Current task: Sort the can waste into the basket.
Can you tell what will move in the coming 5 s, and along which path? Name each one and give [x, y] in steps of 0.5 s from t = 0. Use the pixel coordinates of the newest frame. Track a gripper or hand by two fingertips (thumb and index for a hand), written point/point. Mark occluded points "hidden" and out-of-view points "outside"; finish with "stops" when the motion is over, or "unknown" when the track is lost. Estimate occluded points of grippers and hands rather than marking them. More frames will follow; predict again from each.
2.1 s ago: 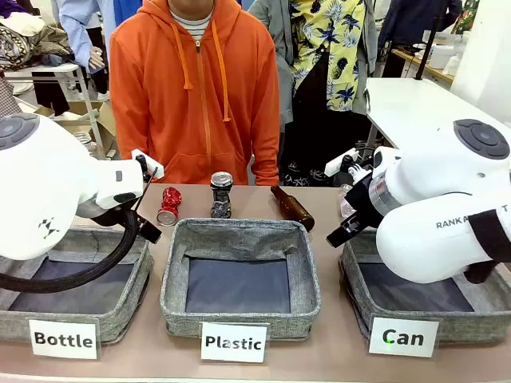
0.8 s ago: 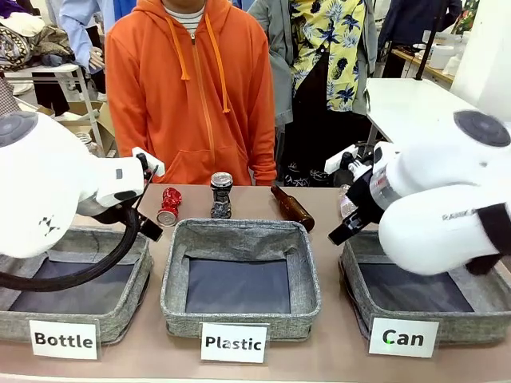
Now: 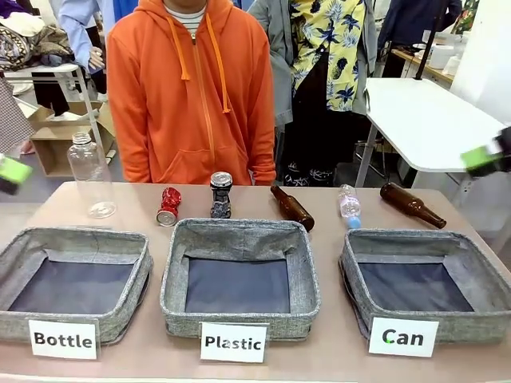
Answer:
brown glass bottle: [411, 205] [411, 205] [411, 205] [411, 205] [399, 193] [342, 166] [242, 145] [164, 154] [131, 212] [107, 275] [105, 281]
hand on the left: outside outside outside outside outside [158, 176]/[156, 184] [172, 157]/[181, 166] [173, 158]/[168, 166] [153, 206]/[121, 215] [132, 265]/[89, 278] [155, 192]/[142, 209]
hand on the right: outside [326, 170]/[334, 167] [387, 169]/[394, 167] [394, 206]/[424, 200] [385, 198]/[414, 191] [329, 168]/[354, 168] [239, 138]/[247, 158] [187, 122]/[185, 148] outside outside outside
robot's left gripper: [18, 176]/[16, 189] outside outside outside [111, 210]/[82, 227] [129, 210]/[98, 225] [135, 183]/[108, 199] outside outside outside outside
robot's right gripper: [473, 176]/[470, 159] [503, 194]/outside stops

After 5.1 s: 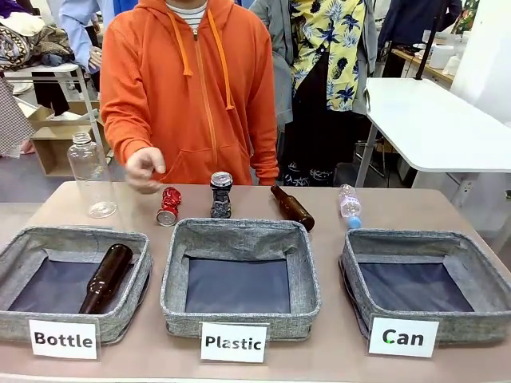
crushed red can: [168, 207] [168, 207] [168, 207] [168, 207] [168, 207] [168, 207] [168, 206] [168, 205] [167, 203] [162, 199] [130, 216]
small plastic bottle with blue cap: [350, 207] [350, 207] [350, 207] [350, 207] [351, 207] [351, 207] [320, 231] [289, 256] [277, 275] [278, 280] [278, 280]
hand on the left: [162, 171]/[157, 188] [183, 164]/[180, 175] [190, 165]/[187, 175] [196, 165]/[194, 176] stops
hand on the right: outside outside outside [325, 180]/[346, 176] [332, 195]/[353, 191] [339, 210]/[361, 205] [309, 229]/[334, 232] [278, 249]/[308, 260] [266, 261]/[298, 272] [292, 234]/[316, 241] [340, 191]/[354, 193]
robot's left gripper: outside outside [82, 236]/[68, 241] [83, 237]/[69, 242] [164, 219]/[135, 217] [178, 207]/[147, 207] [175, 211]/[145, 210] [183, 210]/[158, 210] [174, 214]/[161, 214] [172, 216]/[161, 215] [142, 226]/[140, 226]

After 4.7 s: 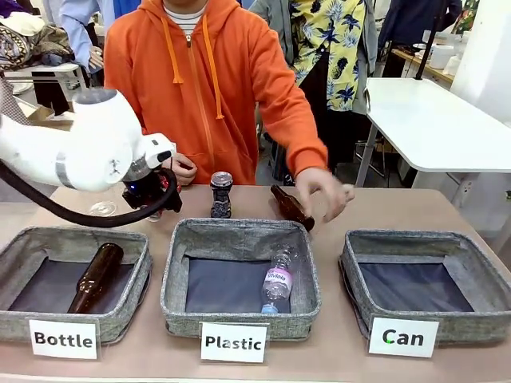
crushed red can: [160, 197] [110, 228] [205, 241] [301, 254] [384, 264] [420, 262] [456, 260] [423, 287] [395, 273] [397, 281] [397, 281]
large clear plastic bottle: [92, 176] [92, 176] [92, 176] [91, 177] [91, 178] hidden hidden hidden hidden [203, 244] [209, 259]
hand on the left: [195, 167]/[192, 175] [196, 165]/[194, 174] [161, 158]/[150, 167] [126, 151]/[106, 159] [97, 146]/[70, 153] outside outside outside outside [188, 238]/[207, 254] [185, 196]/[196, 209]
hand on the right: [308, 215]/[327, 219] [361, 176]/[372, 176] outside outside outside outside outside outside outside outside outside
robot's left gripper: [163, 216]/[160, 216] [109, 253]/[108, 252] [49, 264]/[49, 263] [126, 241]/[127, 240] [388, 285]/[387, 282] [417, 267]/[416, 265] [456, 284]/[442, 265] [454, 284]/[437, 258] [455, 285]/[431, 247] [455, 281]/[431, 243] [426, 271]/[405, 235]
robot's right gripper: [506, 195]/outside [506, 195]/outside [506, 195]/outside outside outside outside outside outside outside outside outside

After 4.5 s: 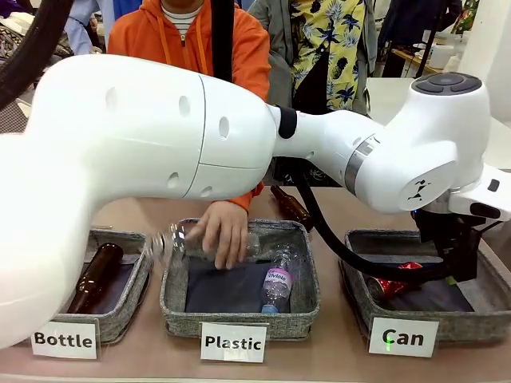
brown glass bottle: [293, 208] [293, 208] [293, 208] [293, 208] [293, 208] [293, 208] [252, 189] [184, 157] [148, 153] [90, 179] [64, 203]
large clear plastic bottle: [203, 244] [209, 259] [216, 275] [219, 281] stops
hand on the left: [188, 238]/[207, 254] [185, 196]/[196, 209] [183, 155]/[185, 164] [188, 149]/[187, 157] [193, 155]/[191, 164] [191, 156]/[190, 164] [183, 147]/[177, 162] [169, 132]/[155, 159] [156, 140]/[137, 166] [98, 173]/[63, 196] [85, 183]/[50, 202]
hand on the right: outside outside [264, 148]/[275, 162] outside [271, 174]/[284, 178] [278, 204]/[300, 202] [245, 191]/[263, 192] [185, 149]/[192, 159] [156, 137]/[151, 152] [190, 136]/[184, 155] outside
robot's left gripper: [455, 281]/[431, 243] [426, 271]/[405, 235] [416, 259]/[394, 225] [357, 245]/[337, 219] [181, 168]/[168, 178] [11, 164]/[4, 198] [23, 163]/[14, 196] [34, 162]/[24, 192] [93, 137]/[80, 163] outside outside
robot's right gripper: outside outside outside outside [453, 228]/[459, 215] [416, 249]/[422, 228] [411, 250]/[417, 228] stops

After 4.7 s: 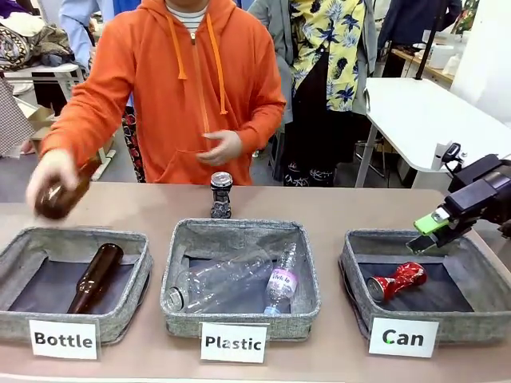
brown glass bottle: [66, 190] [63, 211] [60, 233] [57, 254] [54, 276] [53, 284] stops
hand on the left: [74, 186]/[34, 207] [93, 180]/[61, 199] [111, 175]/[88, 190] [129, 170]/[115, 182] [148, 164]/[142, 173] [148, 182]/[141, 189] outside outside outside outside outside
robot's left gripper: outside outside outside outside outside outside [74, 183]/[98, 172] [143, 219]/[152, 188] [141, 214]/[151, 184] [185, 187]/[181, 167] [207, 201]/[203, 182]

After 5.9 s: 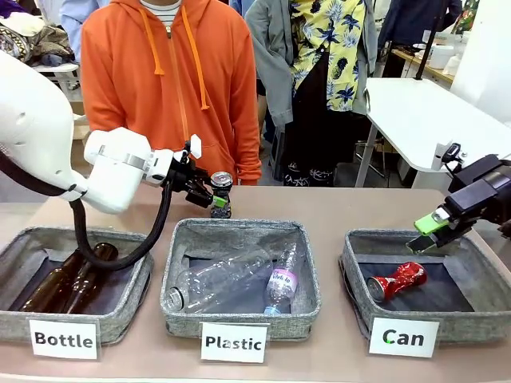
crushed black can: [221, 196] [223, 195] [222, 191] [193, 161] [117, 194] [160, 193] [288, 209] [385, 236] [385, 251] [393, 244] [403, 231]
robot's left gripper: [226, 205]/[223, 186] [235, 198]/[234, 192] [237, 192]/[237, 192] [219, 164]/[219, 164] [145, 205]/[145, 205] [147, 209]/[147, 209] [313, 216]/[313, 216] [399, 264]/[399, 264] [404, 263]/[404, 263] [405, 267]/[405, 267] [426, 241]/[426, 241]
robot's right gripper: [411, 250]/[417, 229] [411, 250]/[417, 229] [411, 250]/[417, 229] [411, 250]/[417, 229] [411, 250]/[417, 229] [414, 250]/[418, 229] outside/[506, 202] outside outside stops

